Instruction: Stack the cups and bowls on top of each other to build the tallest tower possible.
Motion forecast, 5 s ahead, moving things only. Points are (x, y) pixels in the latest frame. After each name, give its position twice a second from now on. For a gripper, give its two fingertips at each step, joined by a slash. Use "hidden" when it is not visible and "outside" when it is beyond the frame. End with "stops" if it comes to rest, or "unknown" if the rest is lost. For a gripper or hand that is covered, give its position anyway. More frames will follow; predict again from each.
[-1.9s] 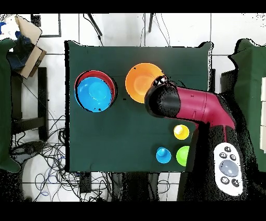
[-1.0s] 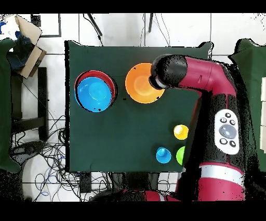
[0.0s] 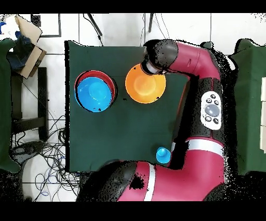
gripper: (154, 59)/(160, 65) (147, 51)/(153, 57) (139, 44)/(146, 51) (140, 45)/(146, 51) (144, 53)/(150, 59) (143, 56)/(148, 62) (141, 55)/(147, 61) (140, 56)/(145, 62) (139, 61)/(144, 67) (138, 66)/(143, 72) (137, 68)/(142, 74)

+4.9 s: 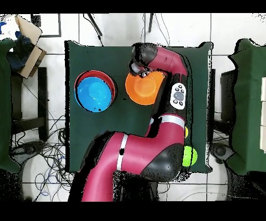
orange bowl: (145, 85) (145, 85) (145, 85) (145, 85) (145, 85) (146, 85) (147, 82) (147, 82) (155, 77) (160, 71) (159, 71)
gripper: (137, 68)/(142, 74) (136, 68)/(141, 73) (137, 66)/(142, 72) (138, 67)/(143, 72) (137, 66)/(142, 72) (139, 65)/(144, 70) (142, 65)/(144, 67) (141, 65)/(143, 66) (146, 63)/(146, 63) (147, 54)/(147, 54) (150, 50)/(150, 50)

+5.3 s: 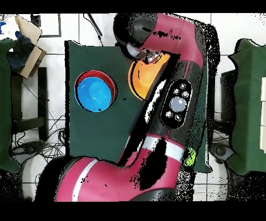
orange bowl: (153, 78) (149, 91) (144, 103) (139, 102) (127, 99) (118, 96) (118, 98) (117, 102) (118, 101) (111, 99) (102, 95)
gripper: (148, 57)/(148, 57) (142, 73)/(142, 73) (141, 79)/(141, 79) (132, 79)/(132, 79) (119, 80)/(119, 80) (110, 76)/(110, 76) (108, 82)/(108, 82) (107, 84)/(107, 84) (108, 84)/(108, 84) (102, 80)/(102, 80) (94, 74)/(94, 74)

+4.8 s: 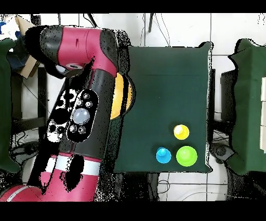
orange bowl: (106, 95) (97, 95) (94, 96) (91, 97) (84, 101) (79, 109) (81, 109) (83, 107) (86, 105) (89, 102) (91, 101)
gripper: (96, 75)/(96, 75) (90, 74)/(90, 74) (88, 76)/(88, 76) (84, 77)/(84, 77) (76, 82)/(76, 82) (73, 90)/(73, 90) (75, 90)/(75, 90) (78, 86)/(78, 86) (80, 85)/(80, 85) (83, 81)/(83, 81) (85, 81)/(85, 81)

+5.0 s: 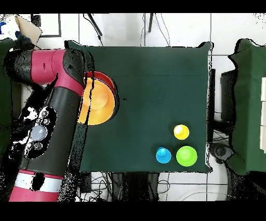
orange bowl: (91, 101) (91, 99) (89, 106) (84, 106) (84, 106) (88, 102) (90, 100) (90, 99) (89, 97) stops
blue bowl: (94, 95) hidden (91, 101) (88, 101) (88, 101) (91, 99) hidden hidden hidden hidden hidden
red bowl: (95, 92) (94, 92) (93, 98) (89, 98) (89, 97) (92, 94) (94, 93) stops
gripper: (85, 81)/(85, 81) (85, 79)/(88, 83) (85, 76)/(90, 84) (85, 76)/(90, 84) (86, 75)/(91, 83) (90, 71)/(95, 80) (95, 70)/(100, 78) (96, 69)/(101, 77) (97, 68)/(101, 76) (96, 68)/(101, 76) (95, 66)/(99, 75)

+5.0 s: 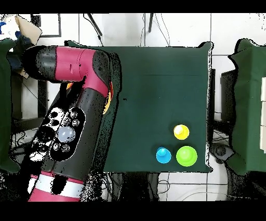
orange bowl: (89, 95) (89, 95) (89, 95) (89, 95) (89, 95) (89, 95) (89, 95) (89, 95) (90, 96) (91, 99) (93, 102)
gripper: (94, 66)/(99, 74) (93, 64)/(98, 73) (93, 64)/(98, 73) (93, 65)/(98, 74) (95, 67)/(100, 76) (95, 67)/(100, 76) (95, 67)/(100, 76) (95, 68)/(99, 77) (95, 71)/(99, 81) (96, 72)/(100, 81) (97, 71)/(102, 80)

